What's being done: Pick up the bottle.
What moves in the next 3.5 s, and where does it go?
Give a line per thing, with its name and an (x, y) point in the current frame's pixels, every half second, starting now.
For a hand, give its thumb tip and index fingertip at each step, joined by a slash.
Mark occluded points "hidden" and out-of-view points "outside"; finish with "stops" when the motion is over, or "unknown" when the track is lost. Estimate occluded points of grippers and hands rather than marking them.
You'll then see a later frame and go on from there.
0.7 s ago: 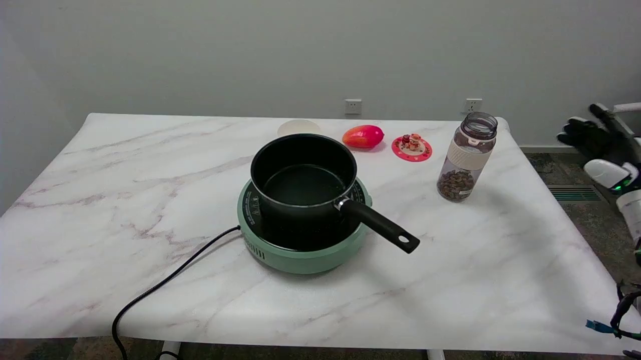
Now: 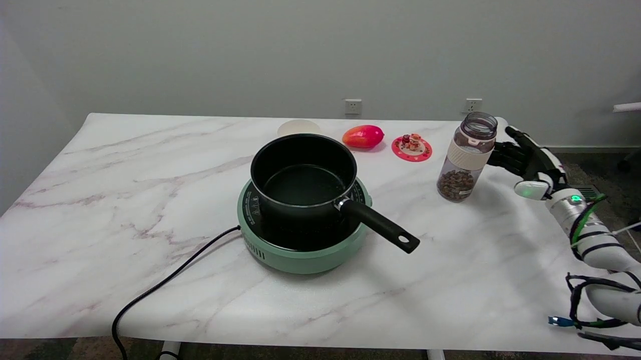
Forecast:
clear bottle with beige sleeve: (467, 158) (466, 158) (465, 157) (467, 156) (471, 157) (476, 155) (473, 143) (468, 131)
black and white robot hand: (516, 188)/(507, 129) (485, 180)/(484, 125) (454, 171)/(461, 121) (443, 166)/(450, 124) (448, 163)/(454, 132) (452, 164)/(459, 133) (448, 155)/(455, 120) (443, 146)/(449, 108)

